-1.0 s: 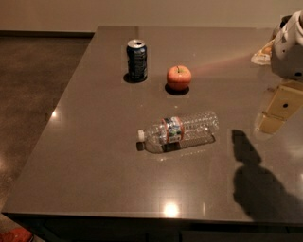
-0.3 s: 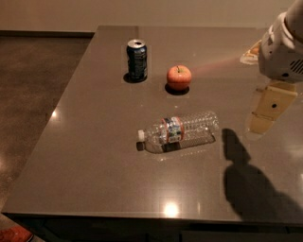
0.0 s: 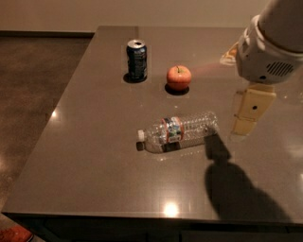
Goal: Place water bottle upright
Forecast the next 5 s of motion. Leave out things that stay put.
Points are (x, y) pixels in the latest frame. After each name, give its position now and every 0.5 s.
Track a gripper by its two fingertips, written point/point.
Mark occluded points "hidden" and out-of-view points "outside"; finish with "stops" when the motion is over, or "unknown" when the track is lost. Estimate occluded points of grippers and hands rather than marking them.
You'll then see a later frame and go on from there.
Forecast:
clear plastic water bottle: (180, 129) (180, 129) (180, 129) (180, 129) (180, 129) (181, 129) (185, 121) (192, 109) (195, 97) (194, 92) (190, 87)
robot gripper: (236, 139)/(222, 61) (209, 146)/(190, 71) (191, 154)/(173, 82) (179, 162)/(164, 93) (174, 166)/(163, 101) (173, 151)/(168, 116) (174, 136)/(173, 110) (176, 120)/(178, 95) (178, 104)/(184, 78) (176, 98)/(185, 75) (177, 92)/(187, 69)

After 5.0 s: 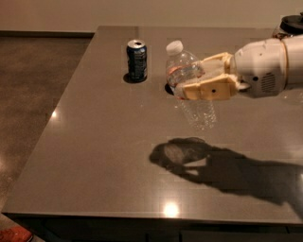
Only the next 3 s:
clear plastic water bottle: (190, 87) (192, 87) (194, 91) (192, 97) (191, 101) (190, 103) (189, 106)
robot gripper: (177, 92)/(187, 69) (180, 89)/(191, 69) (182, 93)/(196, 73) (182, 98)/(194, 79) (181, 103)/(194, 84) (180, 104)/(194, 85) (179, 107)/(192, 88)

